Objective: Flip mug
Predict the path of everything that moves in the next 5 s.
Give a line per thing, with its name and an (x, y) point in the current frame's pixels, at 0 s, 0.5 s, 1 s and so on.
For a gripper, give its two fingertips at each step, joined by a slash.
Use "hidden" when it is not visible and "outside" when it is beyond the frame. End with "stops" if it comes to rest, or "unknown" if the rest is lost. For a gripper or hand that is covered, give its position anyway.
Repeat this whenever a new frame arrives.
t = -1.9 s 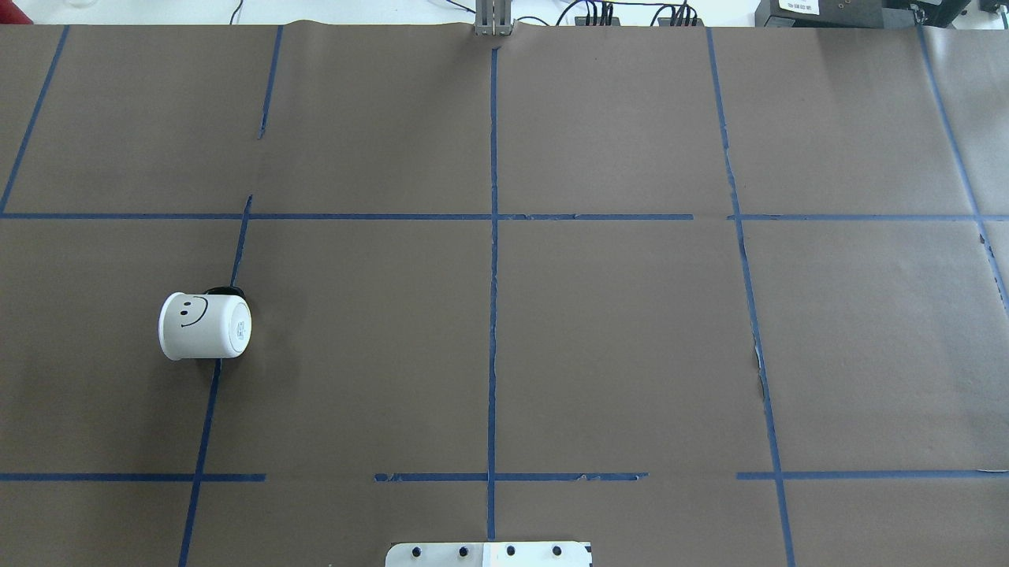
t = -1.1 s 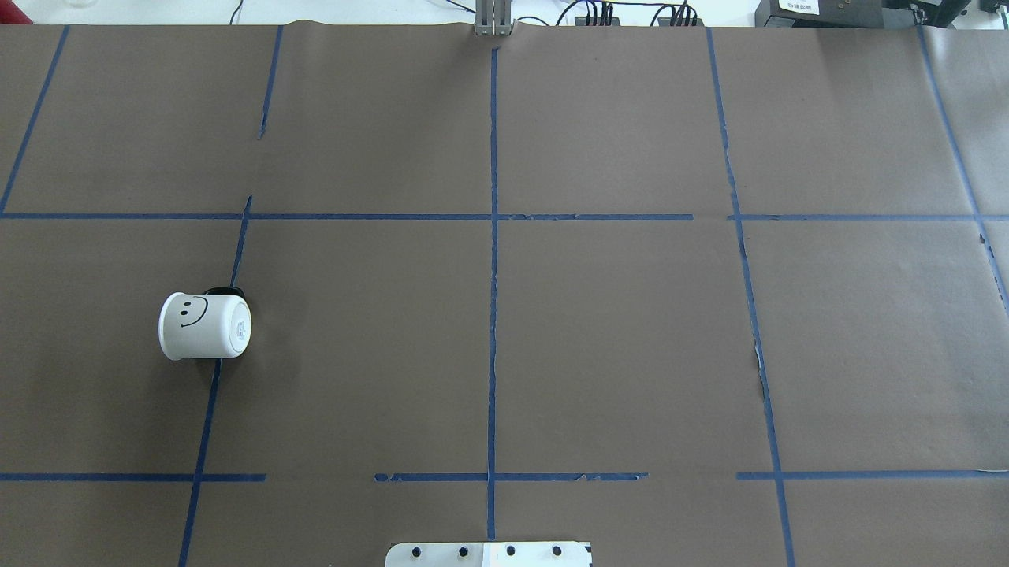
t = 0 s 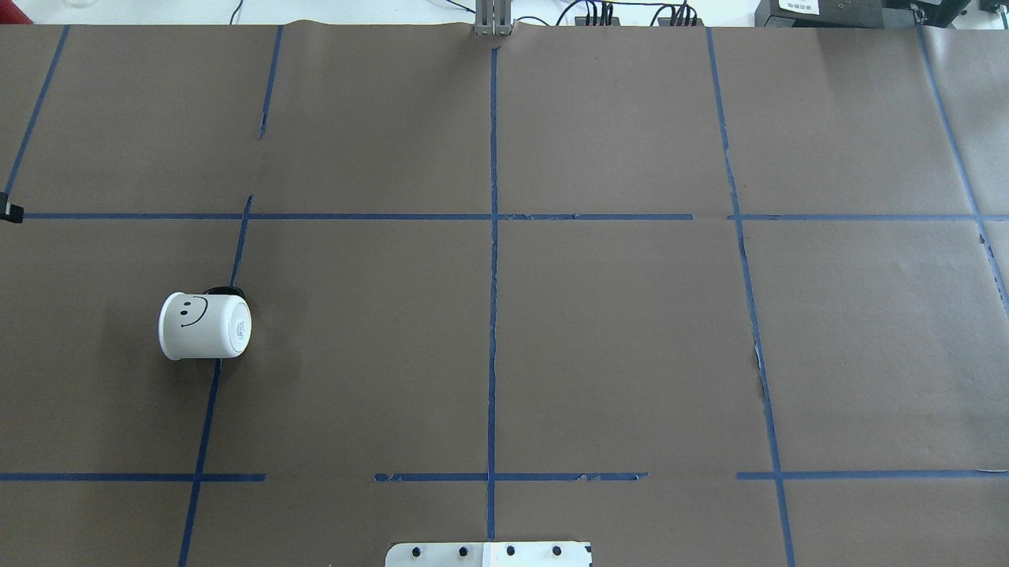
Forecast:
white smiley mug: (205, 324) (205, 324) (205, 324) (205, 324) (205, 324) (211, 338) (231, 342) (277, 330) (325, 322) (374, 316) (428, 321)
robot's left gripper: outside/(22, 217) (37, 272)/(84, 262) (78, 308)/(100, 303) (123, 301)/(140, 298) (174, 301)/(192, 294) (200, 330)/(212, 326) (228, 357)/(230, 356) (273, 339)/(276, 337) (329, 332)/(333, 330) (438, 299)/(443, 296) (521, 305)/(526, 301)

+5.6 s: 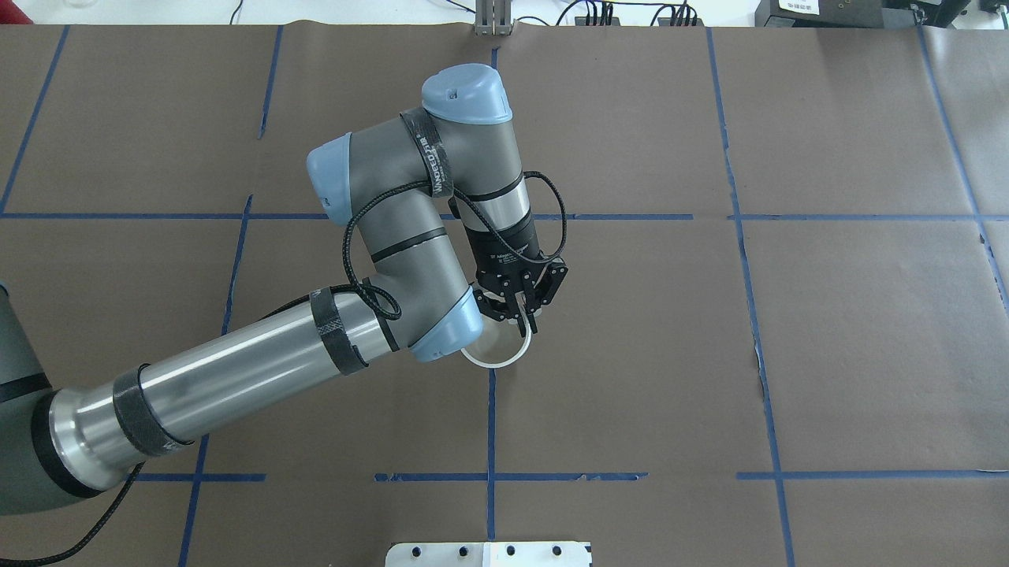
robot's left gripper: (524, 333)/(530, 331) (505, 335)/(511, 334) (488, 346)/(525, 339) (468, 326)/(536, 312) (342, 244)/(409, 233) (148, 185)/(206, 195) outside/(19, 229) outside outside stops

